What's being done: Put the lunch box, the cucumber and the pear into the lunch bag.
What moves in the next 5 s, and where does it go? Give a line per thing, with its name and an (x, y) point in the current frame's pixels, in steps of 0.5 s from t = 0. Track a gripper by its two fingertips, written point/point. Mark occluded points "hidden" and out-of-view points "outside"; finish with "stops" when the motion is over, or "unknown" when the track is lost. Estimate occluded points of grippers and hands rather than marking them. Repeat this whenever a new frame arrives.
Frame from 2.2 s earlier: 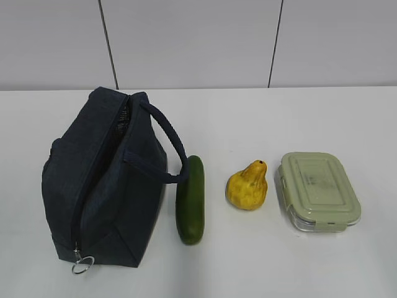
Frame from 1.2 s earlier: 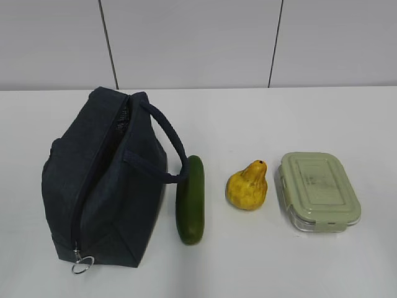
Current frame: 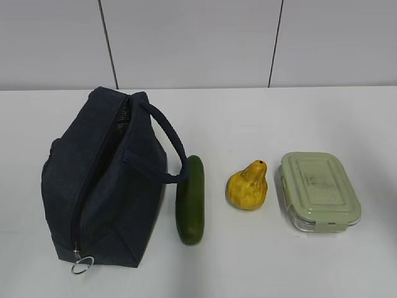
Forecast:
robot's right gripper: outside (395, 135)/outside (367, 139)/(393, 141) (357, 156)/(376, 162) (362, 147)/(382, 152) (365, 147)/(386, 153) (365, 156)/(386, 161) (353, 179)/(374, 186) (342, 182)/(362, 189) (343, 180)/(363, 187) (336, 185)/(357, 193)

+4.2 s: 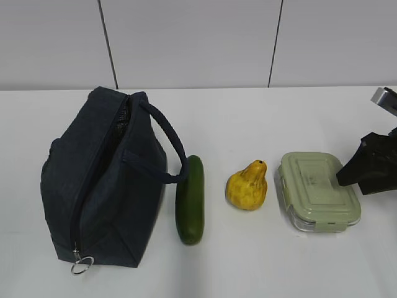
green-lidded lunch box: (319, 192) (319, 192) (319, 192) (317, 192) (313, 191) (312, 191) (311, 191) (309, 189) (308, 188) (302, 189) (295, 192)
yellow pear: (247, 187) (247, 187) (247, 187) (247, 187) (247, 187) (247, 187) (247, 187) (247, 187) (247, 187) (245, 187) (236, 186)
robot's right gripper: (342, 181)/(363, 189) (342, 184)/(362, 191) (335, 184)/(357, 192) (327, 184)/(347, 194) (327, 185)/(345, 193) (328, 186)/(342, 192) (329, 186)/(341, 192) (329, 186)/(339, 190) (329, 186)/(338, 190) (327, 185)/(337, 190) (327, 187)/(340, 194)

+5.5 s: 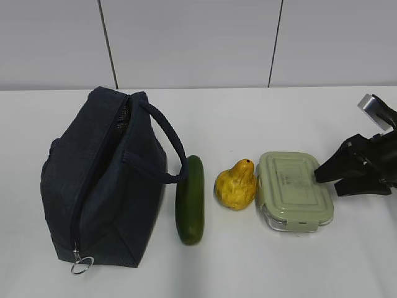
robot's left gripper: outside outside outside outside outside outside outside outside outside outside/(2, 107) (71, 127)/(83, 124)
robot's right gripper: (319, 180)/(338, 191) (309, 183)/(326, 197) (302, 185)/(317, 201) (303, 185)/(315, 198) stops

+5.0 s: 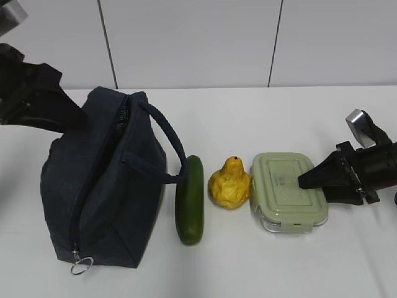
green-lidded lunch box: (289, 192) (289, 192) (289, 192) (288, 191) (288, 190) (289, 184) (291, 174) (293, 163) (296, 130) (294, 103) (248, 88)
navy lunch bag: (105, 179) (105, 179) (107, 177) (115, 167) (123, 157) (125, 154) (124, 154) (123, 155) (123, 155) (125, 153) (126, 151)
robot's left gripper: (71, 127)/(83, 124) (81, 139)/(92, 136) (89, 132)/(89, 132) (83, 100)/(83, 100) (112, 106)/(112, 106) (110, 109)/(110, 109) (110, 109)/(110, 109) (110, 109)/(110, 109) (110, 109)/(110, 109) (111, 108)/(111, 108) (112, 106)/(112, 106)
robot's right gripper: (303, 186)/(312, 197) (303, 186)/(312, 197) (303, 186)/(312, 197) (303, 186)/(312, 197) (302, 183)/(311, 194) (302, 181)/(311, 191) (305, 168)/(314, 177) (307, 157)/(316, 166) (311, 120)/(320, 130) (311, 99)/(319, 111) (265, 86)/(272, 100)

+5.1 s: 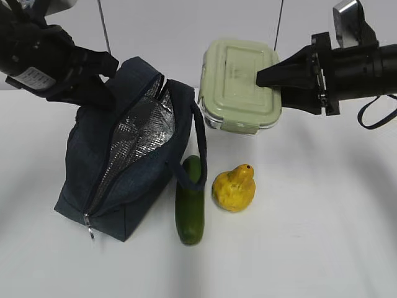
green-lidded lunch box: (240, 86) (214, 76) (201, 89) (188, 102) (178, 113) (178, 116) (179, 120) (175, 113) (157, 121) (151, 126) (157, 137)
navy lunch bag: (126, 150) (126, 150) (125, 151) (124, 153) (123, 153) (120, 147) (118, 141) (132, 144) (133, 142) (130, 138) (143, 139)
robot's left gripper: (112, 105)/(112, 105) (114, 104)/(114, 104) (119, 106)/(119, 106) (123, 108)/(123, 108) (123, 103)/(123, 103) (128, 96)/(128, 96) (138, 91)/(138, 91) (141, 88)/(141, 88) (147, 85)/(147, 85) (155, 81)/(155, 81) (165, 78)/(165, 78)
robot's right gripper: (259, 81)/(266, 96) (234, 70)/(241, 87) (201, 80)/(210, 95) (203, 87)/(214, 100) (189, 114)/(202, 124) (190, 118)/(205, 127) (192, 117)/(206, 126) (189, 104)/(203, 113) (169, 115)/(185, 123) (156, 114)/(173, 120) (162, 128)/(179, 131)

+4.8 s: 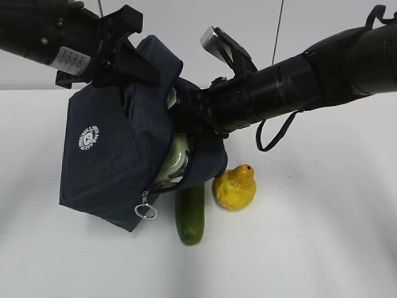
green-lidded lunch box: (155, 135) (161, 142) (163, 156) (161, 164) (160, 165) (157, 169) (154, 173) stops
navy lunch bag: (138, 140) (154, 138) (146, 161) (144, 167) (143, 167) (143, 169) (142, 170) (140, 171) stops
green cucumber: (190, 200) (190, 200) (191, 200) (194, 201) (194, 201) (196, 202) stops
robot's left gripper: (160, 81)/(160, 81) (163, 87)/(163, 87) (158, 114)/(158, 114) (159, 117)/(159, 117) (159, 118)/(159, 118) (159, 118)/(159, 118) (153, 121)/(153, 121) (144, 129)/(144, 129) (142, 132)/(142, 132) (136, 127)/(136, 127) (135, 131)/(135, 131)
robot's right gripper: (160, 125)/(177, 129) (167, 131)/(184, 133) (171, 141)/(188, 142) (166, 154)/(183, 156) (165, 153)/(183, 155) (161, 148)/(181, 151) (190, 126)/(210, 125) (240, 139)/(258, 130) (255, 160)/(274, 150) (242, 168)/(260, 160) (240, 176)/(258, 168)

